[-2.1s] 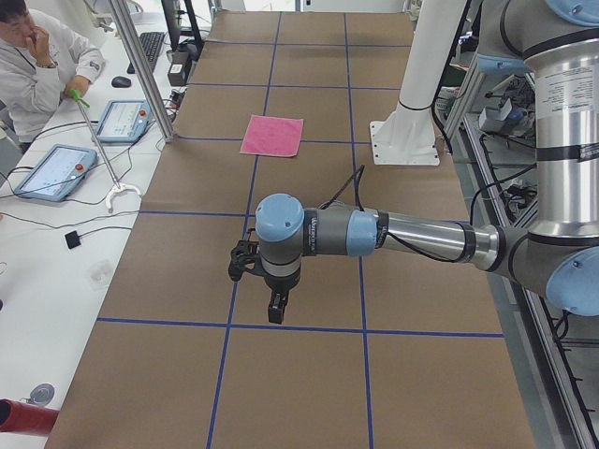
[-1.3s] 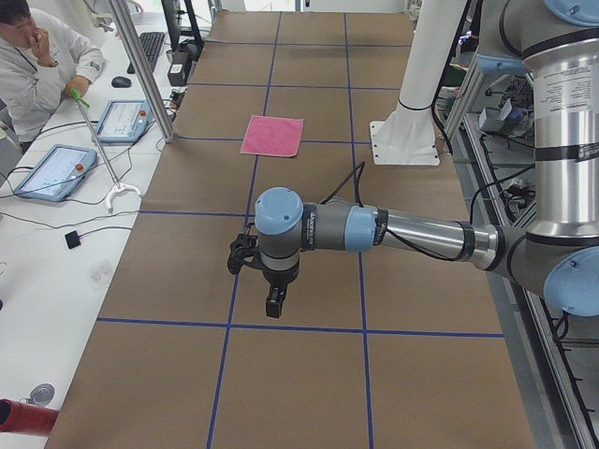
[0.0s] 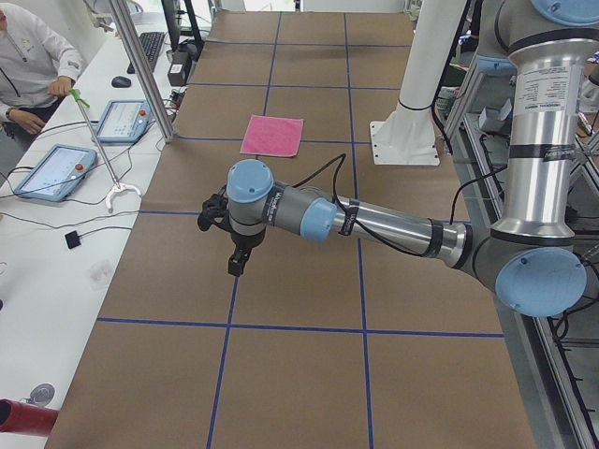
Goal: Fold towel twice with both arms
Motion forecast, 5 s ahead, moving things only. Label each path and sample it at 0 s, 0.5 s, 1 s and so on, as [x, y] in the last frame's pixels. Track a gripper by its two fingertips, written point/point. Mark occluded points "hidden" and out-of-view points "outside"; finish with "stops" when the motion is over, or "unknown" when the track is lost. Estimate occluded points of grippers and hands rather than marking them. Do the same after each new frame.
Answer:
robot's left gripper: [239, 272]/[254, 244] [246, 233]/[254, 206] [261, 193]/[260, 168] [280, 168]/[276, 147] [285, 161]/[281, 141] [285, 159]/[281, 140] [289, 157]/[286, 140] [289, 156]/[287, 145] [291, 156]/[289, 146] [292, 156]/[290, 148] [292, 155]/[291, 151]
robot's right gripper: [299, 11]/[298, 5] [294, 20]/[296, 15] [291, 30]/[295, 25] [287, 54]/[294, 49] [288, 77]/[299, 73] [293, 88]/[303, 83] [295, 92]/[305, 86] stops

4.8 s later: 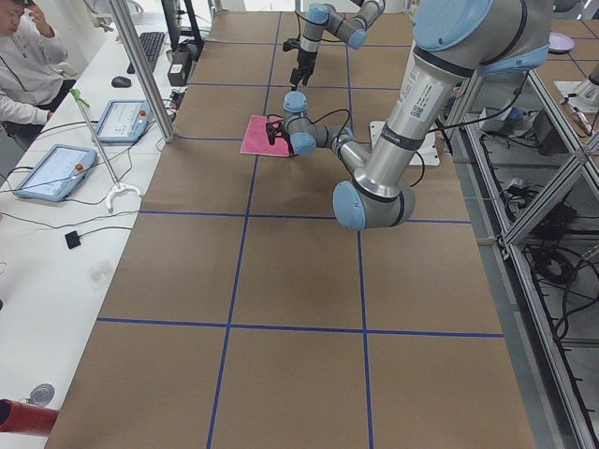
robot's right gripper: [295, 94]/[305, 87] [295, 94]/[305, 87] [295, 94]/[305, 87] [295, 94]/[305, 87] [296, 95]/[306, 88] [298, 102]/[308, 95] [298, 112]/[309, 106] [298, 121]/[307, 118] [300, 123]/[309, 120] stops

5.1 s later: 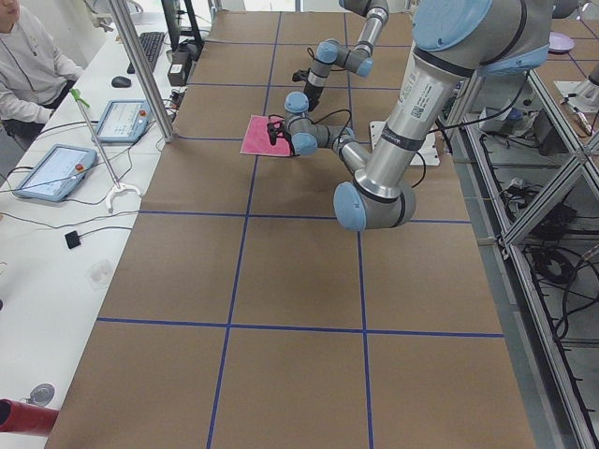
robot's left gripper: [292, 153]/[292, 153] [294, 149]/[294, 149] [302, 141]/[302, 141] [305, 141]/[305, 141] [298, 140]/[298, 140] [285, 141]/[285, 141] [279, 145]/[279, 145] [276, 143]/[276, 143] [269, 142]/[269, 142] [267, 146]/[267, 146] [265, 148]/[265, 148]
robot's right gripper: [304, 121]/[304, 121] [302, 118]/[302, 118] [305, 109]/[305, 109] [307, 106]/[307, 106] [302, 105]/[302, 105] [294, 105]/[294, 105] [288, 105]/[288, 105] [284, 107]/[284, 107] [280, 106]/[280, 106] [276, 109]/[276, 109] [274, 112]/[274, 112]

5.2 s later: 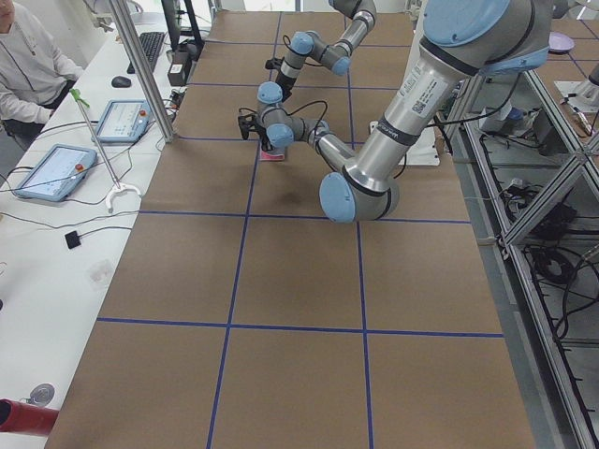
robot's left gripper: [264, 149]/[264, 149] [260, 150]/[260, 150] [255, 155]/[251, 144] [255, 155]/[251, 137] [260, 152]/[257, 134] [266, 157]/[263, 138] [276, 159]/[271, 140] [278, 158]/[273, 144] [279, 159]/[275, 147] [279, 159]/[276, 149] [278, 157]/[277, 153]
robot's right gripper: [274, 112]/[274, 112] [273, 111]/[273, 111] [261, 109]/[269, 107] [257, 105]/[270, 101] [262, 98]/[271, 90] [264, 80]/[269, 72] [267, 66]/[268, 57] stops

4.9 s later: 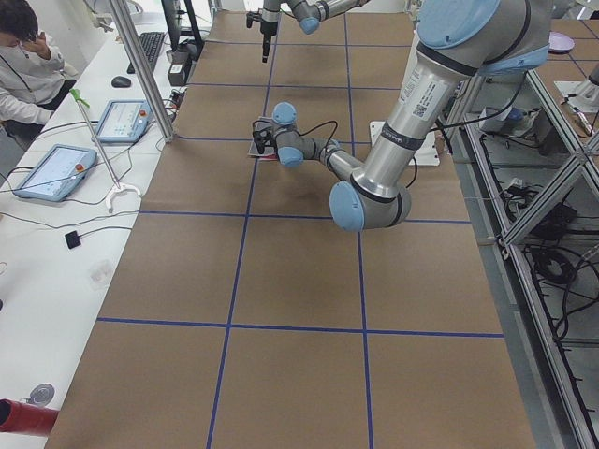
robot's left gripper: [278, 157]/[277, 152] [278, 156]/[277, 153] [278, 153]/[278, 153] [282, 156]/[281, 156] [285, 160]/[285, 160] [284, 149]/[284, 148] [282, 135]/[282, 135] [280, 126]/[280, 125] [280, 122]/[280, 122] stops

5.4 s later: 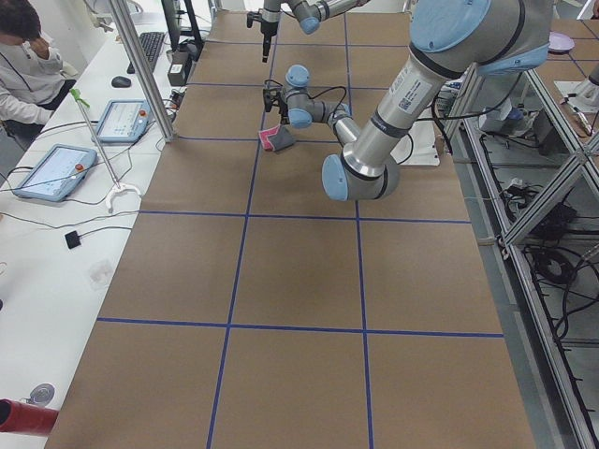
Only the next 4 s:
robot's left gripper: [282, 121]/[281, 114] [282, 123]/[279, 104] [280, 119]/[281, 103] [269, 135]/[276, 122] [248, 172]/[262, 158] [239, 217]/[256, 199] [247, 274]/[263, 248] [258, 310]/[269, 278] [271, 314]/[277, 279]
robot's right gripper: [267, 64]/[268, 55] [266, 63]/[268, 54] [267, 50]/[267, 40] [274, 22]/[271, 12] [289, 2]/outside outside outside outside [300, 1]/outside

